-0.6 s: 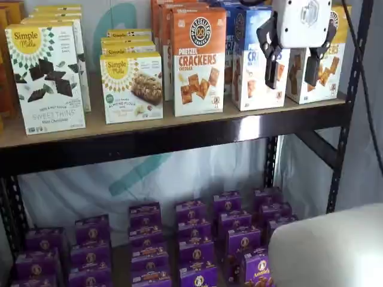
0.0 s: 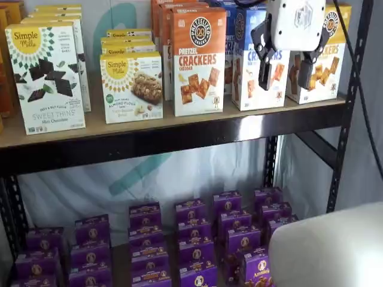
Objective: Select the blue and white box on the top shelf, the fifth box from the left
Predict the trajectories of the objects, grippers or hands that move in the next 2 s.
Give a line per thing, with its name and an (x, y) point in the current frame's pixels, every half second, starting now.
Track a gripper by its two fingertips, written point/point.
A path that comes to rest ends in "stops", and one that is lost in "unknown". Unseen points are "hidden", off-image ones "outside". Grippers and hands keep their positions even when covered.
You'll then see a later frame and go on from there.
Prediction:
white gripper with black fingers: (264, 89)/(303, 88) (258, 73)/(296, 71) (255, 51)/(292, 48) (252, 37)/(288, 33) (252, 30)/(286, 26)

